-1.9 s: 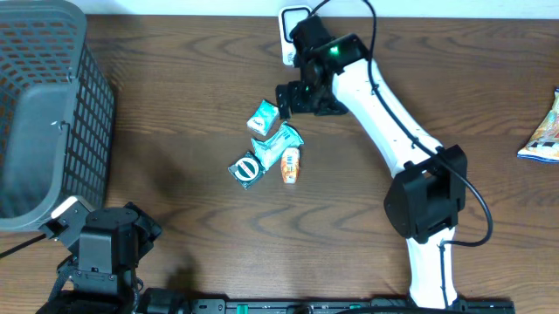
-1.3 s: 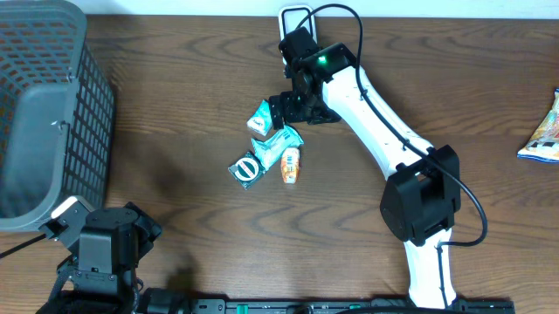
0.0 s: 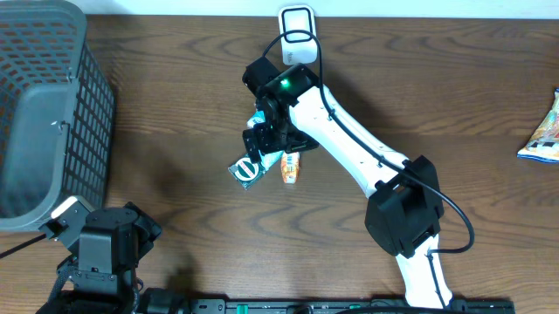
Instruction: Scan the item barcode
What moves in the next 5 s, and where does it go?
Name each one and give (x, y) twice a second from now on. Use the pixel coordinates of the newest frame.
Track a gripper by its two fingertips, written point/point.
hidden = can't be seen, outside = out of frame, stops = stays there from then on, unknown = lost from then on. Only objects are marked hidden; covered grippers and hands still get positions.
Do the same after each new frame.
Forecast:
small orange packet: (290, 165) (290, 165) (290, 165) (290, 165) (290, 165) (305, 167) (311, 167) (311, 167) (311, 167) (312, 168) (317, 170)
robot's right gripper: (254, 160)/(295, 151) (249, 165)/(290, 155) (249, 167)/(290, 157) (251, 143)/(291, 134) (272, 145)/(298, 141) (300, 167)/(328, 161) (307, 165)/(334, 161) (296, 169)/(323, 166) (289, 151)/(314, 147) (289, 165)/(308, 160) (304, 170)/(313, 167)

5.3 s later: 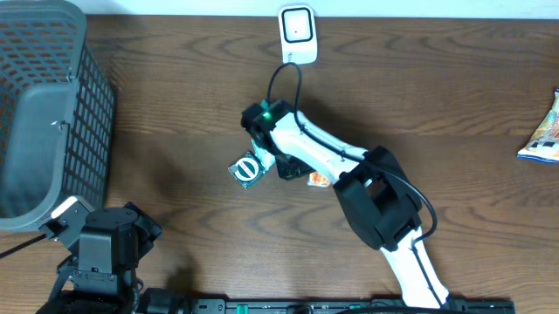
small orange packet: (320, 171) (321, 154) (332, 164) (342, 174) (353, 180) (359, 182) (359, 182) (354, 188) (346, 169) (338, 150) (328, 136)
robot's right gripper: (314, 171)/(314, 171) (317, 147)/(317, 147) (319, 140)/(319, 140) (341, 168)/(342, 169) (360, 183)/(369, 190) (365, 169)/(387, 179) (358, 174)/(375, 181) (358, 184)/(358, 184) (338, 177)/(338, 177) (336, 150)/(336, 150) (326, 130)/(326, 130)

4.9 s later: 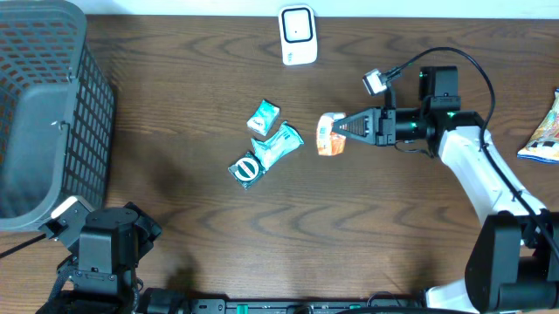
small orange packet: (331, 134) (314, 142) (313, 143) (314, 148) (332, 140) (335, 77) hidden hidden hidden (515, 113) (516, 117)
robot's right gripper: (332, 127)/(332, 127) (314, 135)/(314, 135) (314, 135)/(314, 135) (313, 152)/(313, 152) (337, 130)/(337, 130) (333, 47)/(333, 47) (303, 12)/(303, 12) (302, 17)/(302, 17) (378, 1)/(378, 1) (509, 79)/(510, 79) (516, 111)/outside

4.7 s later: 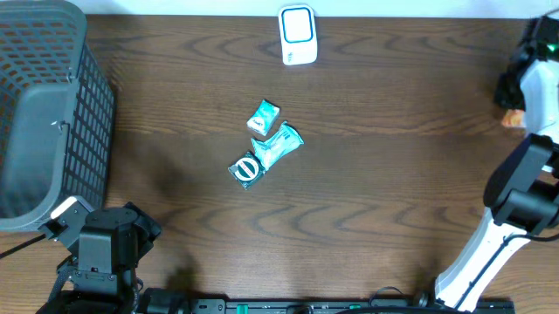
small orange packet: (515, 113) (516, 120) (516, 128) stops
long light teal packet: (277, 146) (277, 146) (277, 146) (277, 146) (277, 146) (279, 149) (305, 159) (312, 161) (313, 161) (313, 161) (317, 164)
robot's right gripper: (522, 104)/(531, 106) (490, 102)/(531, 112) (380, 86)/(413, 93) (291, 120)/(313, 119) (261, 136)/(288, 134) (275, 145)/(297, 145) (302, 156)/(327, 155) (305, 153)/(340, 148) (287, 153)/(321, 147) (286, 157)/(321, 152) (305, 164)/(322, 162)

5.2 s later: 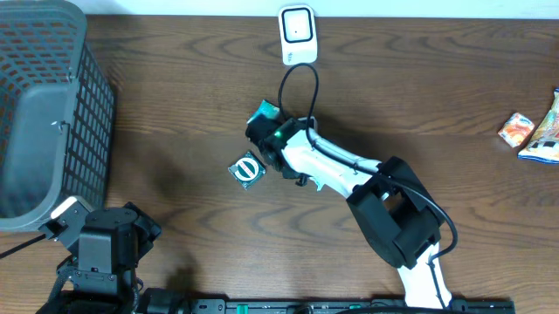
long light teal packet: (319, 165) (308, 142) (312, 160) (320, 171) (329, 174) (329, 174) (329, 174) (328, 164) (329, 139) (333, 131) (333, 129)
robot's right gripper: (315, 165)/(319, 164) (304, 144)/(307, 144) (317, 156)/(318, 157) (319, 174)/(322, 176) (350, 168)/(365, 175) (328, 156)/(353, 161) (319, 168)/(336, 171) (322, 169)/(322, 169) (326, 134)/(326, 134) stops

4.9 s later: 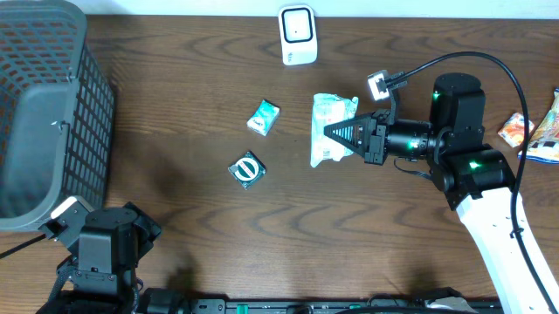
long light teal packet: (333, 129) (335, 128) (351, 133) (367, 148) (367, 171) (353, 176) (343, 180) (342, 177) (334, 162) (326, 131) (312, 35)
robot's right gripper: (327, 129)/(327, 129) (327, 129)/(327, 129) (335, 128)/(335, 128) (367, 145)/(367, 145) (362, 168)/(366, 167) (349, 175)/(365, 170) (318, 183)/(343, 174) (341, 167)/(357, 163) (347, 182)/(347, 182) (327, 133)/(327, 133) (316, 36)/(316, 36)

